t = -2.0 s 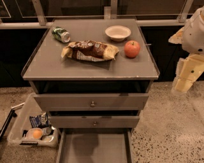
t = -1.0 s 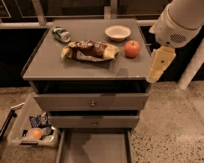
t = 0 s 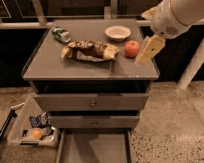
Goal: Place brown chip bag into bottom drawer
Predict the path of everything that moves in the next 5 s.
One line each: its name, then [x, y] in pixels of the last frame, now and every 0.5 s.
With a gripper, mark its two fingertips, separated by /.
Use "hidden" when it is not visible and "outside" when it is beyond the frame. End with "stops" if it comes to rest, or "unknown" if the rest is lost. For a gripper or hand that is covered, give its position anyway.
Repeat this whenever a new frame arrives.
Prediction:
robot gripper: [138, 65]/[142, 15] [136, 64]/[141, 14] [126, 62]/[130, 15] [112, 62]/[117, 20] [105, 62]/[110, 25] [99, 64]/[106, 29] [96, 66]/[103, 34] [93, 65]/[101, 35] [91, 65]/[99, 36] [91, 61]/[96, 40] [93, 56]/[95, 44]

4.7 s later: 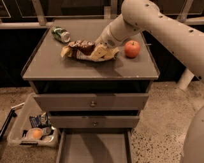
brown chip bag: [90, 51] [89, 50] [89, 50] [89, 50] [92, 50] [98, 50] [106, 55] [115, 64] [122, 77] [122, 94] [121, 103]
robot gripper: [92, 59]/[95, 43] [93, 55]/[95, 45] [93, 52]/[95, 45] [94, 51]/[96, 45] [98, 50]/[100, 44] [104, 49]/[107, 43] [114, 54]/[117, 46] [124, 64]/[127, 55] [131, 78]/[135, 67] [131, 95]/[134, 85] [131, 104]/[133, 94]

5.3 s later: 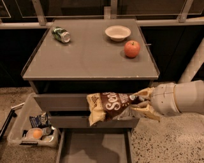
brown chip bag: [120, 107] [116, 116] [115, 125] [113, 130] [109, 136] [108, 138] [107, 140] [106, 144] [107, 146] stops
robot gripper: [130, 107]/[132, 97] [126, 118]/[129, 108] [124, 130]/[126, 120] [122, 134]/[124, 125] [118, 139]/[120, 131] [117, 140]/[119, 132] [116, 142]/[118, 134] [115, 146]/[117, 139] [114, 150]/[116, 142] [113, 150]/[116, 143] [113, 151]/[115, 144]

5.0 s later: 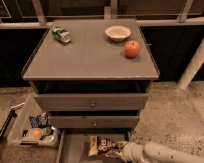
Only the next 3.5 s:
brown chip bag: [107, 148] [107, 148] [105, 147] [105, 147] [104, 148] [104, 148] stops
robot gripper: [113, 151]/[115, 144] [112, 151]/[114, 144] [110, 150]/[112, 144] [108, 151]/[111, 145] [107, 152]/[110, 146] [107, 152]/[109, 146] [107, 152]/[109, 146] [105, 156]/[110, 144]

